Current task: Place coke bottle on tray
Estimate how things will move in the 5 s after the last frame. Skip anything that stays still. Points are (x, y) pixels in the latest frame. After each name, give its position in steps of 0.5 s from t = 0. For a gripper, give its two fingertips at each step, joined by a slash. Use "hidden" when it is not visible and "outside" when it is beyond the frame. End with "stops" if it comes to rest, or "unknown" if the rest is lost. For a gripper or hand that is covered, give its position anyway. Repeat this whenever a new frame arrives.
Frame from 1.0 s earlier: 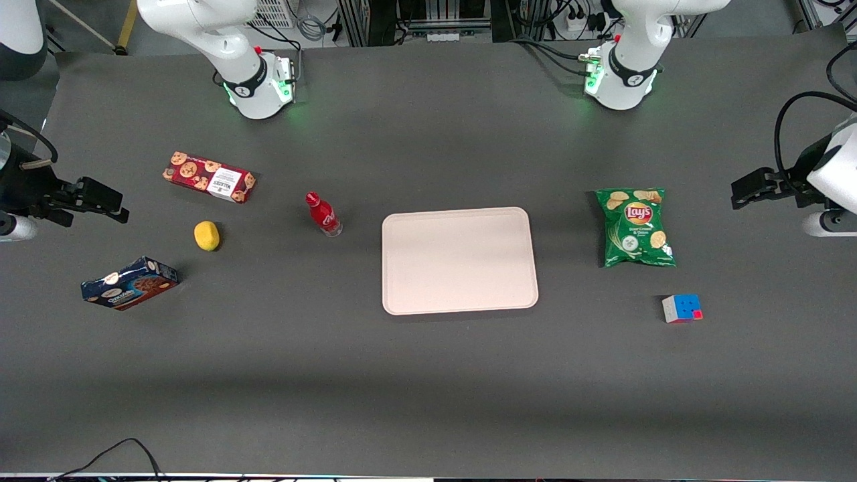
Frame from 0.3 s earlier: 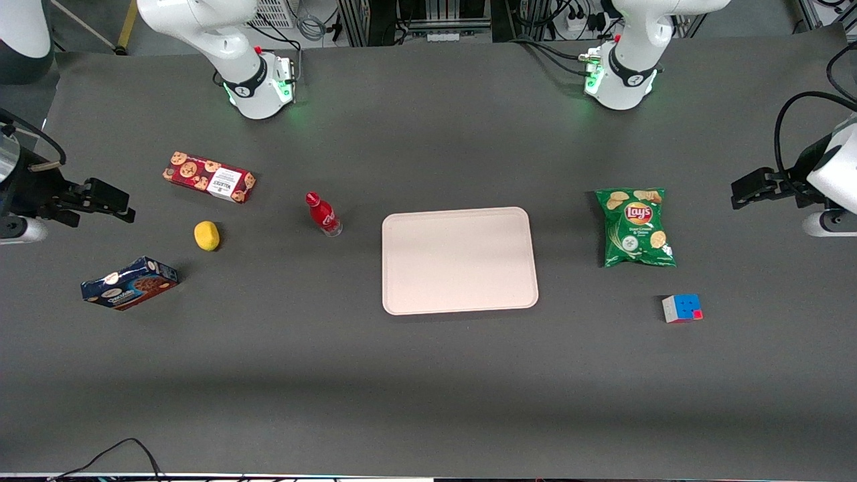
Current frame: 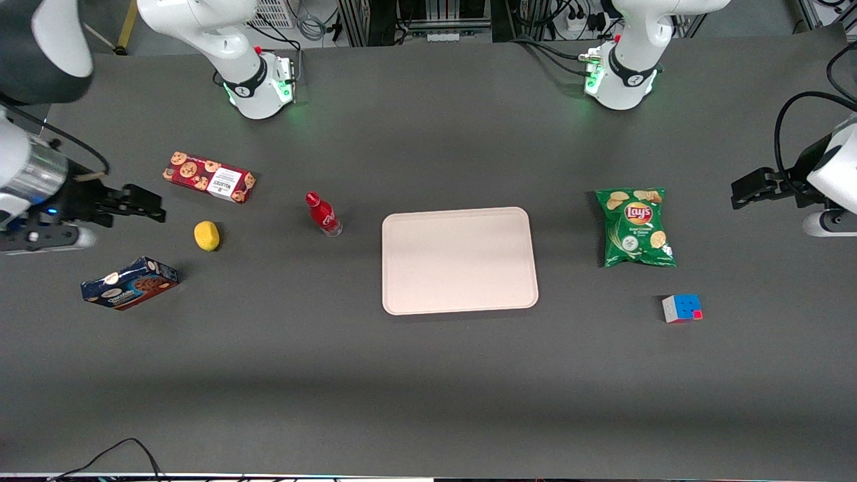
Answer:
gripper: (115, 223)/(163, 218) (210, 201)/(254, 198) (263, 191)/(304, 186) (282, 201)/(321, 196) (295, 208)/(332, 203) (301, 203)/(337, 198) (302, 202)/(338, 198) (308, 203)/(329, 201) (310, 204)/(323, 203) (276, 190)/(291, 190) (254, 161)/(272, 160)

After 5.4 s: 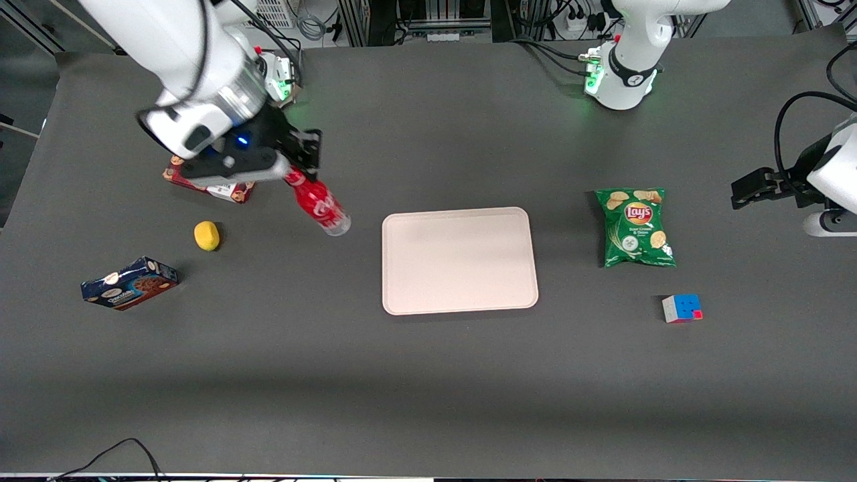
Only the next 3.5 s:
red coke bottle: (319, 204) (361, 234) (401, 265) (408, 273) stops
gripper: (294, 180)/(312, 178) (359, 231)/(376, 230) (391, 255)/(406, 255) (398, 263)/(412, 264) (397, 264)/(420, 266) (374, 268)/(416, 273) (257, 270)/(306, 269) (116, 250)/(163, 249)

